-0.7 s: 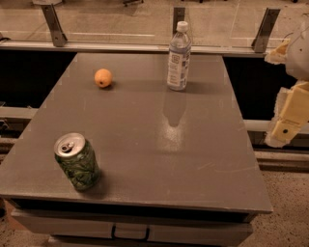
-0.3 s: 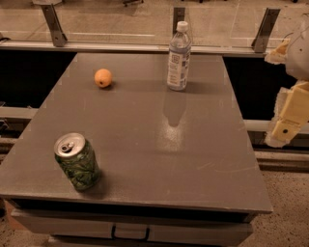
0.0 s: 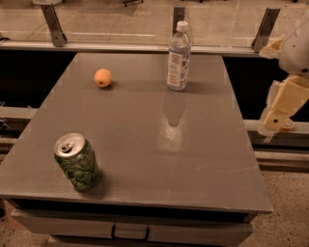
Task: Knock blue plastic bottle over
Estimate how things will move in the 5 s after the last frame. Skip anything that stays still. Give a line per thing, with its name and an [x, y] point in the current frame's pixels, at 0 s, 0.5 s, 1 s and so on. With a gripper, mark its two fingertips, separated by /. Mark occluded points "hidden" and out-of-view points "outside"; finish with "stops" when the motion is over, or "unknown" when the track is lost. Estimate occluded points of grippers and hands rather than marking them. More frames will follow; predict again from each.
clear plastic bottle with white cap: [179, 58] [179, 58] [179, 58] [179, 58] [179, 58] [179, 58] [176, 59] [174, 58] [176, 53] [180, 54] [190, 75]
robot gripper with yellow fingers: [264, 132]/[261, 53] [234, 110]/[239, 41] [217, 100]/[228, 37] [208, 95]/[222, 37] [199, 90]/[216, 37] [186, 89]/[205, 44] [174, 84]/[188, 52] [168, 78]/[176, 56] [173, 73]/[178, 50] [181, 73]/[182, 50] [199, 91]/[192, 68]

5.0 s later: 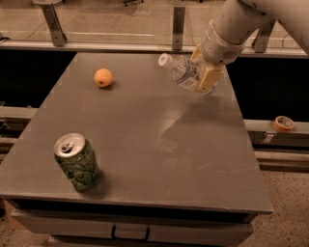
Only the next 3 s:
clear plastic bottle with white cap: [190, 75] [191, 92] [189, 101] [185, 107] stops
robot gripper with yellow fingers: [199, 91]/[192, 68] [206, 104]/[191, 81] [208, 113]/[184, 86] [209, 119]/[174, 88] [212, 116]/[179, 75] [218, 107]/[191, 55] [223, 98]/[203, 34]

